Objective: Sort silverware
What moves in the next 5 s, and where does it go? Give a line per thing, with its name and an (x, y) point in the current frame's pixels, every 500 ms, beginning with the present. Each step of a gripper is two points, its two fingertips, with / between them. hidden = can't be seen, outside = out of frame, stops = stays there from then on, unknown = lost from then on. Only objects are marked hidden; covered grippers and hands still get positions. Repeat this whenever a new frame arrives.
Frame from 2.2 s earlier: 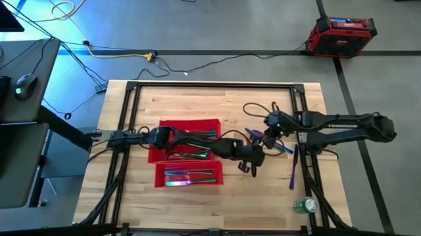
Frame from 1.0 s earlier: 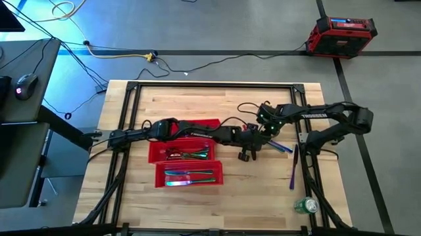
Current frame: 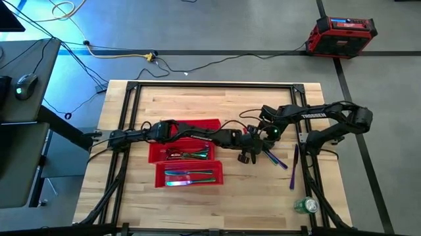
iridescent knife: (269, 152) (268, 153) (267, 153) (265, 148) (271, 140) (272, 143) (272, 145) (272, 146) (269, 142) (266, 137) (264, 135)
iridescent knife: (262, 148) (262, 153) (262, 154) (261, 149) (260, 149) (258, 143) stops
robot's left gripper: (256, 146)/(256, 146) (257, 149)/(257, 149) (257, 149)/(257, 149) (257, 147)/(257, 147) (255, 145)/(255, 146) (256, 136)/(255, 139) (255, 134)/(254, 137) (256, 135)/(255, 139) (255, 132)/(254, 136) (259, 137)/(258, 141) (237, 128)/(237, 132)
robot's right gripper: (263, 148)/(266, 145) (260, 148)/(263, 147) (258, 149)/(260, 147) (259, 145)/(259, 144) (263, 131)/(263, 131) (263, 136)/(263, 135) (262, 137)/(262, 137) (262, 140)/(263, 139) (264, 139)/(264, 139) (262, 126)/(262, 126) (249, 124)/(249, 124)

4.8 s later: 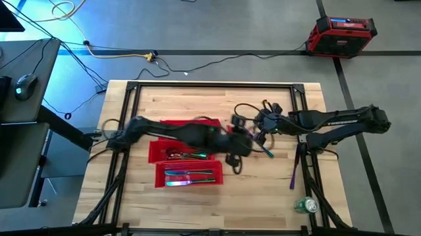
red bin of knives: (189, 174) (189, 174) (189, 174) (189, 174) (190, 173) (194, 168) (194, 167) stops
iridescent knife: (264, 135) hidden hidden hidden (189, 169) (192, 167) (192, 166) stops
robot's left gripper: (251, 133)/(251, 137) (203, 120)/(204, 126) (179, 140)/(180, 145) (168, 156)/(169, 162) (167, 157)/(168, 163) (167, 157)/(168, 163) (167, 158)/(168, 164) (169, 173)/(171, 177) (140, 166)/(140, 166) (148, 158)/(148, 158) (154, 145)/(154, 145)
robot's right gripper: (254, 122)/(254, 122) (239, 134)/(239, 134) (214, 167)/(214, 167) (201, 175)/(201, 175) (190, 168)/(190, 168) (183, 170)/(183, 170) (180, 171)/(179, 166) (216, 154)/(215, 147) (239, 149)/(240, 143) (238, 161)/(240, 156) (227, 166)/(228, 161)

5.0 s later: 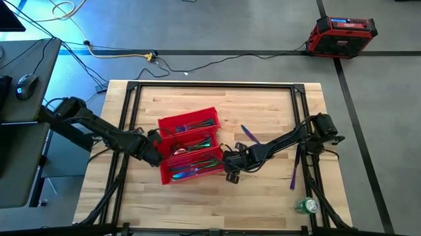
robot's left gripper: (154, 145)/(154, 145) (156, 136)/(156, 136) (156, 137)/(156, 137) (147, 138)/(147, 138) (148, 140)/(148, 140) (147, 136)/(147, 136) (142, 120)/(142, 120) (150, 119)/(150, 119) stops
robot's right gripper: (227, 166)/(228, 161) (224, 168)/(226, 163) (227, 168)/(228, 163) (232, 168)/(234, 161) (223, 166)/(226, 158) (229, 158)/(231, 150) (231, 122)/(234, 117) (221, 124)/(224, 120) (215, 123)/(218, 118) (225, 122)/(227, 118) (219, 125)/(222, 121)

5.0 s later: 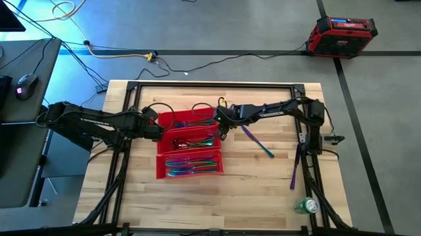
iridescent knife: (257, 141) (257, 141) (257, 141) (257, 141) (257, 141) (256, 142) (257, 142) (260, 141) (261, 144) (259, 150) (258, 156)
robot's left gripper: (151, 119)/(151, 119) (151, 119)/(151, 119) (149, 121)/(149, 121) (149, 119)/(149, 119) (161, 126)/(161, 126) (180, 138)/(180, 138) (184, 139)/(184, 139) (211, 166)/(211, 166) (251, 180)/(251, 180) (251, 167)/(251, 167) (249, 163)/(249, 163)
robot's right gripper: (219, 125)/(222, 121) (217, 126)/(220, 121) (221, 120)/(223, 116) (260, 123)/(264, 119) (261, 147)/(265, 141) (262, 149)/(265, 145) (264, 149)/(264, 149) (263, 150)/(263, 150) (268, 144)/(270, 142) (266, 161)/(268, 159) (261, 161)/(264, 157)

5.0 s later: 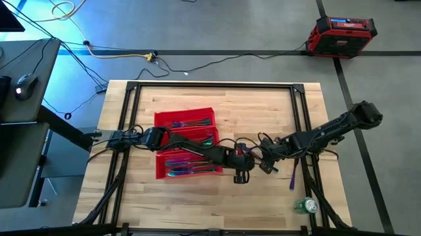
iridescent knife: (258, 156) (258, 157) (259, 160) (260, 161) (261, 161) hidden hidden hidden (193, 165) (192, 167) (190, 170)
robot's left gripper: (249, 163)/(249, 163) (250, 160)/(250, 160) (251, 160)/(251, 160) (254, 158)/(254, 158) (254, 157)/(254, 157) (247, 147)/(247, 147) (201, 150)/(201, 150) (169, 172)/(169, 172) (159, 187)/(159, 187) stops
robot's right gripper: (261, 161)/(264, 157) (255, 161)/(258, 156) (254, 162)/(257, 158) (255, 163)/(257, 159) (259, 160)/(259, 160) (260, 144)/(260, 144) (237, 146)/(237, 146) (199, 174)/(199, 174) (178, 188)/(178, 188) (185, 168)/(185, 168) (190, 162)/(190, 162)

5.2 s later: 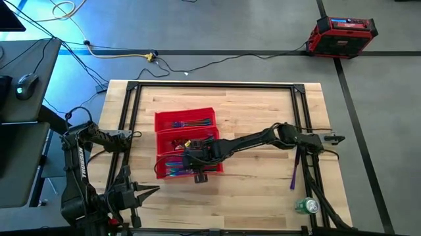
purple knife: (294, 167) (294, 167) (294, 167) (294, 167) (294, 167) (294, 167) (294, 167) (291, 166) (281, 162) (275, 159) (272, 157)
robot's left gripper: (159, 188)/(159, 188) (159, 188)/(159, 188) (162, 193)/(162, 193) (165, 191)/(165, 191) (179, 171)/(179, 171) (200, 155)/(200, 155) (203, 155)/(203, 155) (206, 156)/(206, 156) (246, 179)/(246, 179) (258, 164)/(258, 164) (256, 169)/(256, 169)
robot's right gripper: (191, 164)/(191, 164) (186, 164)/(186, 158) (229, 183)/(226, 176) (277, 172)/(279, 167) (295, 167)/(295, 167) (298, 169)/(298, 169) (297, 175)/(297, 175) (290, 174)/(290, 174) (276, 162)/(276, 162) (283, 154)/(283, 154) (283, 149)/(283, 149)

